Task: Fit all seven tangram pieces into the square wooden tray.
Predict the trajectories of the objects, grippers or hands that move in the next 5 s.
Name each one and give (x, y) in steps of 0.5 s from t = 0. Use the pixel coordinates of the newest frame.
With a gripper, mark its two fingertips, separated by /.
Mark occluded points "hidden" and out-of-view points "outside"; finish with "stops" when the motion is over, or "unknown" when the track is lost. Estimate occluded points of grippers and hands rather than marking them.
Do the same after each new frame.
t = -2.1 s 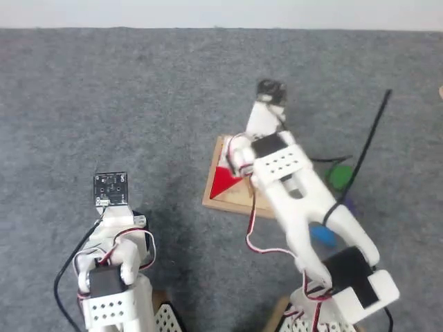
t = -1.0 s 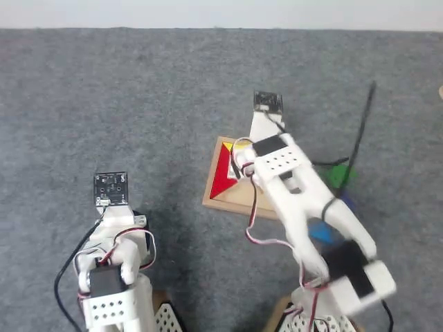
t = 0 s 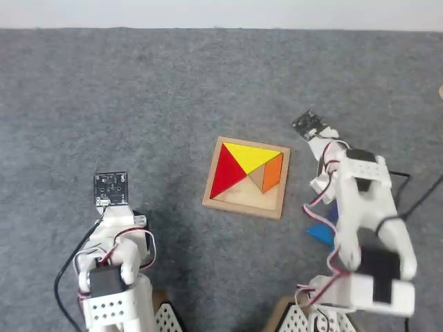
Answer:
right gripper: (328, 186)/(348, 169) (293, 182)/(313, 165) (258, 178)/(278, 161) (234, 192)/(252, 173) (235, 196)/(252, 177) (235, 199)/(253, 181) (245, 193)/(268, 180) (244, 189)/(261, 179) (239, 189)/(248, 182) (236, 196)/(242, 191) (252, 205)/(258, 201)

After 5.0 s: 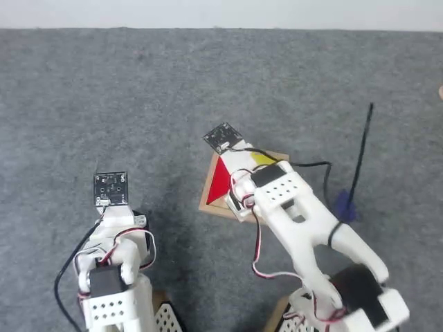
right gripper: (252, 205)/(258, 201) (244, 203)/(249, 199) (235, 199)/(240, 193) (224, 207)/(229, 201) (221, 207)/(226, 201) (233, 201)/(238, 195) (246, 197)/(251, 192) (250, 217)/(255, 211) (248, 210)/(252, 204) (249, 198)/(254, 192) (235, 199)/(240, 193)

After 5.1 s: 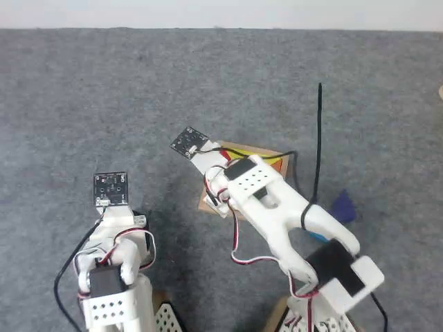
green square piece: hidden hidden hidden (247, 201) (242, 195) (237, 195) stops
small blue triangle: (323, 234) (323, 234) hidden (323, 234) (323, 234) (323, 234) (323, 234) (323, 234) (319, 231) (310, 225) (295, 215)
right gripper: (232, 200)/(237, 194) (237, 197)/(242, 192) (258, 202)/(263, 198) (274, 201)/(281, 200) (264, 184)/(271, 183) (255, 186)/(262, 184) (287, 207)/(296, 199) (318, 228)/(329, 215) (322, 238)/(332, 221) (311, 237)/(318, 218) (305, 222)/(316, 207)

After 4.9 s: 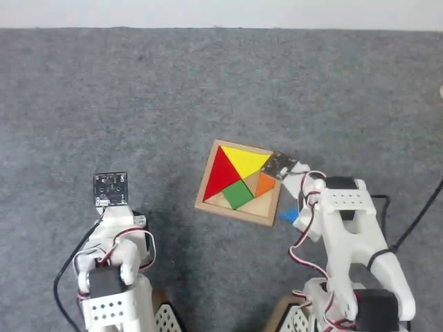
small blue triangle: (295, 216) (297, 210) hidden hidden hidden hidden hidden (300, 211) (300, 211) (294, 207) (267, 189)
right gripper: (305, 224)/(316, 209) (305, 214)/(316, 200) (295, 213)/(302, 195) (297, 215)/(300, 195) (298, 214)/(300, 196) (291, 211)/(293, 193) (295, 216)/(299, 197) (304, 222)/(309, 203) (302, 220)/(307, 203) (295, 214)/(299, 200) (258, 198)/(260, 183)

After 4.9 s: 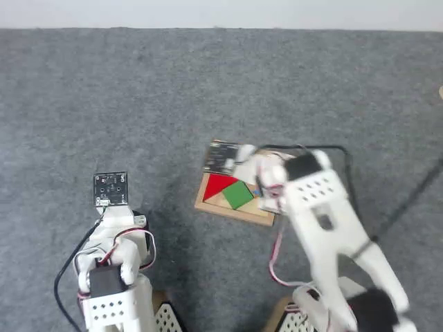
small blue triangle: (267, 189) hidden hidden hidden hidden (219, 201) stops
right gripper: (269, 196)/(273, 182) (222, 203)/(220, 189) (218, 206)/(216, 191) (218, 205)/(215, 189) (222, 198)/(220, 181) (227, 192)/(224, 173) (268, 189)/(274, 173) (323, 190)/(339, 180) (326, 195)/(346, 191) (330, 200)/(353, 201) (331, 201)/(353, 206)

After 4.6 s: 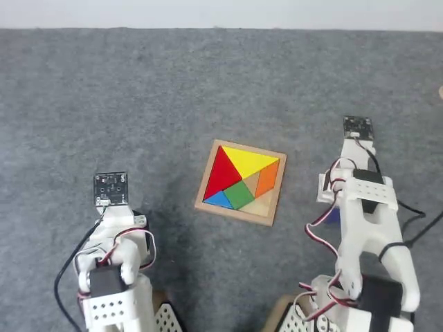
purple triangle: (340, 210) (339, 211) (339, 212) (338, 212) (338, 212) (337, 210) (336, 209) (335, 208) hidden hidden (334, 203)
right gripper: (331, 201)/(354, 203) (331, 201)/(353, 207) (330, 202)/(351, 211) (331, 201)/(350, 214) (336, 204)/(357, 213) (333, 203)/(355, 211) (330, 201)/(351, 208) (327, 200)/(349, 204) (327, 199)/(349, 198) (327, 199)/(349, 192) (325, 197)/(346, 188)

